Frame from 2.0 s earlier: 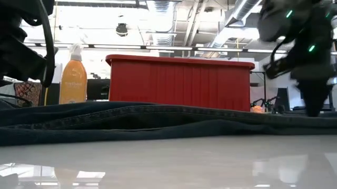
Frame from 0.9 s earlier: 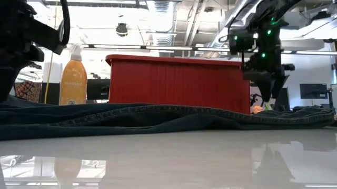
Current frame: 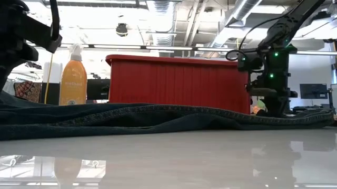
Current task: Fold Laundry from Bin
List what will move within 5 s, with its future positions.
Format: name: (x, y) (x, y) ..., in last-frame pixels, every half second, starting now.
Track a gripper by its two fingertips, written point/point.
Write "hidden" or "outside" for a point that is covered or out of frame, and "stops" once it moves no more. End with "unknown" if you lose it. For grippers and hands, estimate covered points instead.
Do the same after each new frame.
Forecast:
blue denim jeans: (153, 119) (153, 119) (153, 119) (152, 120) (149, 119) (151, 120) (150, 112) (153, 107) (163, 103) (172, 99) (176, 96)
robot's left gripper: outside outside outside outside outside outside (31, 89)/(20, 87) (87, 68)/(80, 66) (181, 92)/(184, 93) (240, 114)/(246, 117) (277, 96)/(286, 96)
robot's right gripper: (275, 127)/(275, 127) (274, 118)/(275, 117) (274, 119)/(282, 114) (268, 127)/(279, 124) (266, 130)/(277, 130) (269, 123)/(271, 123) (280, 81)/(280, 80) (282, 66)/(282, 65) (276, 40)/(276, 39) (271, 13)/(272, 13) (257, 3)/(257, 3)

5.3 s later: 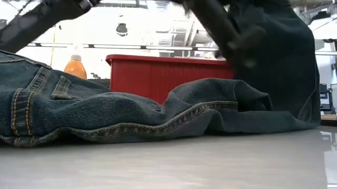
blue denim jeans: (176, 96) (176, 94) (154, 94) (131, 93) (128, 97) (134, 105) (134, 105) (130, 102) (126, 100) stops
robot's left gripper: (248, 66)/(253, 66) outside outside outside outside (104, 36)/(101, 35) (127, 53)/(123, 50) (141, 81)/(141, 81) (94, 65)/(84, 57) (32, 8)/outside (24, 61)/(23, 52)
robot's right gripper: outside outside outside outside outside/(169, 7) (214, 7)/(220, 24) (198, 93)/(209, 97) (201, 117)/(212, 116) (202, 117)/(212, 116) (200, 117)/(211, 117) (196, 96)/(206, 98)

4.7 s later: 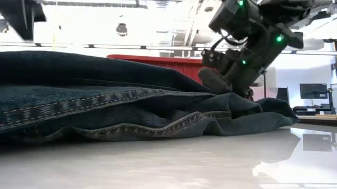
blue denim jeans: (124, 100) (124, 100) (124, 100) (122, 99) (119, 98) (134, 94) (121, 96) (126, 105) (128, 106) (130, 109) (135, 114)
robot's left gripper: (40, 28)/(34, 15) (38, 43)/(39, 26) (8, 84)/(11, 57) outside outside outside (67, 31)/(66, 29) (23, 65)/(20, 58) (6, 42)/(3, 29) (160, 31)/(159, 15) (164, 121)/(165, 113)
robot's right gripper: (198, 113)/(209, 113) (196, 93)/(206, 96) (196, 93)/(206, 96) (196, 93)/(206, 96) (196, 93)/(206, 96) (206, 55)/(214, 63) (223, 58)/(230, 65) (220, 93)/(229, 93) (212, 81)/(221, 85) (220, 104)/(231, 105) (236, 118)/(246, 114)

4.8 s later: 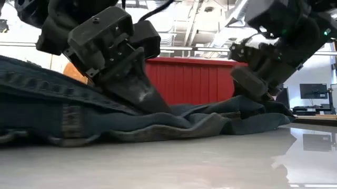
blue denim jeans: (132, 113) (139, 116) (146, 119) (150, 119) (154, 116) (185, 99) (207, 88) (214, 86) (223, 85) (231, 84) (222, 84)
robot's left gripper: (167, 118)/(170, 109) (141, 129)/(136, 120) (132, 127)/(123, 117) (129, 100)/(119, 85) (170, 70)/(173, 61) (229, 101)/(237, 93) (238, 89)/(245, 84) (204, 57)/(207, 53) (212, 86)/(219, 80) (238, 86)/(245, 81) (206, 33)/(210, 27)
robot's right gripper: (226, 111)/(236, 109) (235, 94)/(247, 96) (245, 117)/(257, 120) (251, 126)/(256, 129) (249, 106)/(249, 106) (242, 28)/(242, 28) outside outside outside outside outside

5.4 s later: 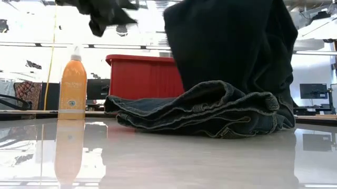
blue denim jeans: (219, 83) (205, 96) (185, 97) (180, 103) (178, 116) (189, 116) (204, 114) (242, 116) (276, 114) stops
robot's left gripper: (144, 17)/(145, 7) (146, 27)/(147, 16) (158, 78)/(161, 72) (152, 81)/(153, 73) (145, 85)/(144, 77) (151, 93)/(153, 86) (158, 90)/(160, 81) (162, 64)/(163, 54) (162, 64)/(164, 54) (166, 57)/(168, 46) (165, 59)/(166, 47)
robot's right gripper: outside (164, 75)/(164, 75) (146, 27)/(148, 30) (167, 41)/(172, 44) (173, 110)/(174, 110) (193, 44)/(193, 45) (175, 88)/(176, 88) (218, 126)/(218, 126) (250, 120)/(250, 119) (231, 47)/(231, 48) (220, 112)/(220, 112)

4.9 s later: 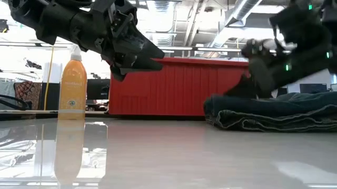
blue denim jeans: (276, 113) (274, 114) (273, 114) (270, 113) stops
robot's left gripper: (166, 58)/(168, 47) (164, 59)/(165, 48) (163, 61)/(164, 49) (160, 67)/(162, 55) (161, 66)/(164, 53) (157, 57)/(157, 44) (156, 55)/(154, 44) (154, 68)/(152, 60) (151, 84)/(149, 79) (150, 88)/(149, 85) (150, 88)/(149, 84)
robot's right gripper: (219, 95)/(219, 95) (224, 109)/(224, 109) (215, 77)/(215, 77) (212, 121)/(212, 121) (205, 102)/(205, 102) (216, 65)/(216, 65) (196, 15)/(196, 16) (172, 58)/(175, 59) (166, 81)/(175, 84) (162, 76)/(162, 76) outside

